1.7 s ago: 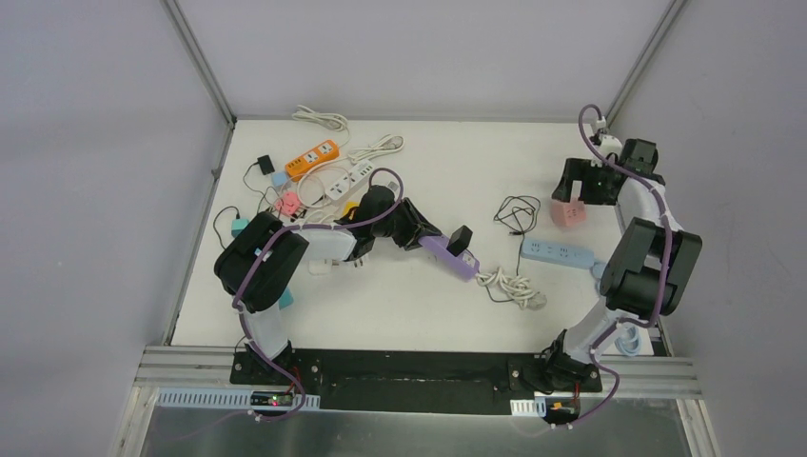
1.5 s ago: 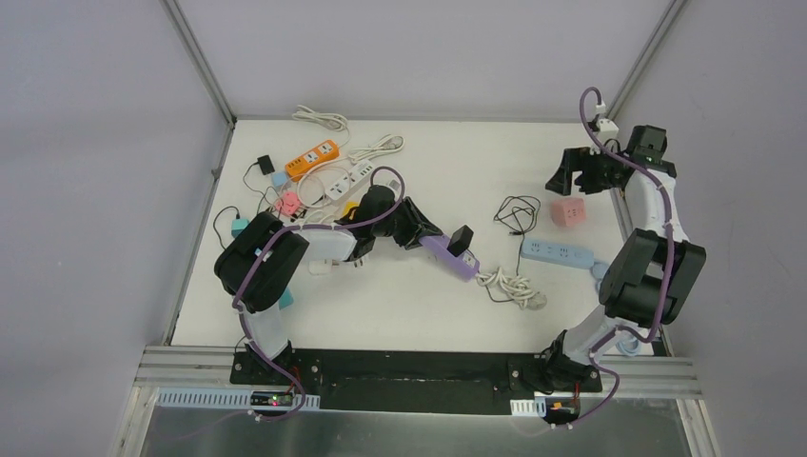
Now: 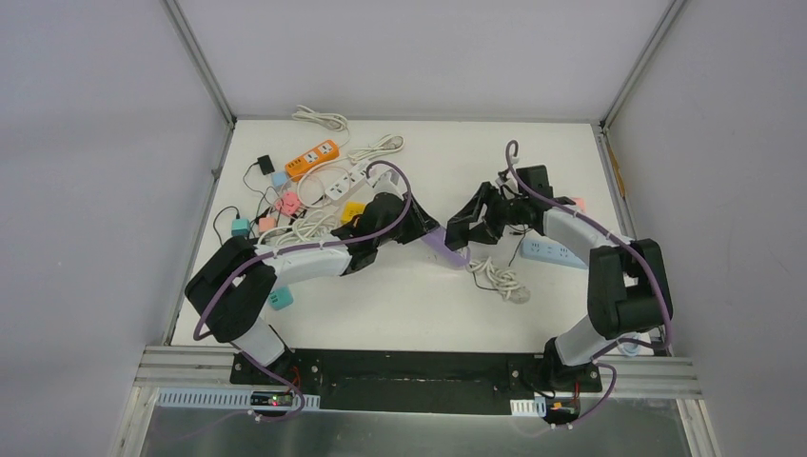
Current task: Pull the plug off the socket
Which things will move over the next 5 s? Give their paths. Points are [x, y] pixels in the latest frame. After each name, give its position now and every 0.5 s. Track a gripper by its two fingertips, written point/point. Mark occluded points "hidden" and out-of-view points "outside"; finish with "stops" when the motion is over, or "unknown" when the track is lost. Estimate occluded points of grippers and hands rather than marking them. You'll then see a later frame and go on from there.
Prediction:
black plug adapter: [456, 235] [451, 231] [448, 226] [450, 223] [463, 217] [486, 205] [537, 182] [580, 152] [552, 186] [541, 203] [540, 212]
purple power strip: [443, 245] [438, 241] [433, 238] [429, 236] [428, 234] stops
robot's left gripper: [424, 224]/[433, 224] [419, 219]/[428, 220] [414, 217]/[423, 217] [412, 215]/[421, 215] [407, 215]/[416, 214] [407, 216]/[416, 216] [402, 217]/[411, 216] [403, 213]/[412, 212] stops
robot's right gripper: [450, 222]/[460, 236] [446, 228]/[451, 235] [442, 225]/[448, 230] [443, 223]/[449, 228] [447, 225]/[452, 230] [481, 208]/[486, 209] [526, 187]/[531, 188] [575, 151]/[583, 152] [543, 193]/[551, 195] [533, 204]/[541, 205] [534, 213]/[543, 214]

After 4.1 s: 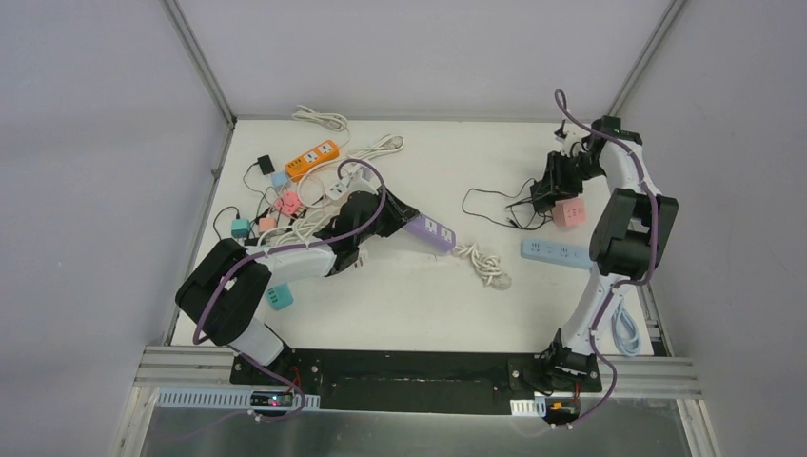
black plug adapter: [542, 197] [540, 205] [541, 214] [540, 218] [550, 226] stops
purple power strip: [429, 230] [429, 230] [430, 229] [431, 228] [432, 230] [440, 229] [448, 229] [453, 228] [454, 226] [468, 200] [481, 175]
robot's left gripper: [407, 215]/[415, 214] [408, 216]/[416, 215] [410, 214]/[417, 213] [410, 214]/[418, 213] [411, 215]/[419, 214] [417, 211]/[424, 210] [433, 208]/[439, 206] [437, 211]/[442, 208] [431, 209]/[440, 204] [371, 183]/[400, 179] [347, 201]/[380, 195]
robot's right gripper: [537, 198]/[545, 200] [533, 205]/[541, 206] [535, 215]/[543, 216] [529, 217]/[549, 219] [533, 196]/[552, 194] [502, 199]/[512, 191] [464, 248]/[463, 227] [452, 244]/[458, 223] [452, 240]/[458, 227] [464, 215]/[474, 207] [475, 180]/[489, 176]

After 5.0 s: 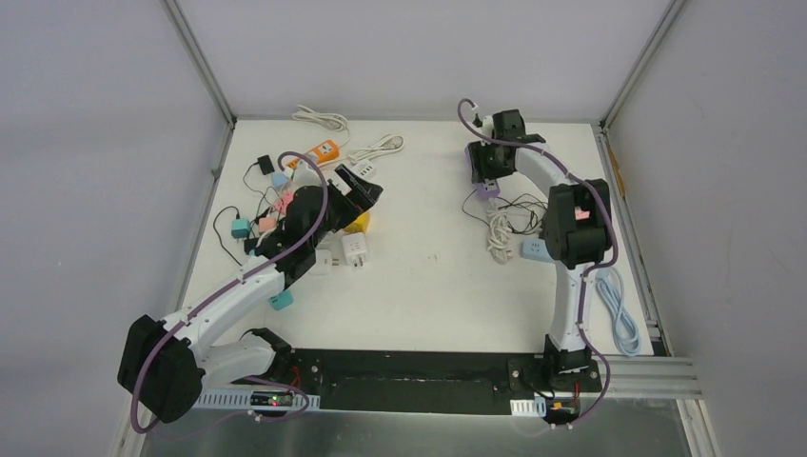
robot's left gripper: [347, 201]/[380, 195] [350, 149]/[380, 131] [351, 66]/[369, 27] [352, 49]/[365, 5] [350, 102]/[380, 79] [308, 154]/[351, 151] [255, 189]/[301, 182] [280, 191]/[325, 189] [278, 205]/[320, 201] [270, 217]/[311, 210] [273, 214]/[314, 207]
robot's right gripper: [475, 180]/[489, 177] [475, 175]/[503, 172] [498, 164]/[529, 159] [502, 181]/[533, 177] [538, 159]/[572, 157] [595, 130]/[631, 135] [601, 127]/[637, 138] [596, 149]/[630, 165] [597, 156]/[631, 173] [591, 161]/[625, 177] [595, 154]/[630, 169]

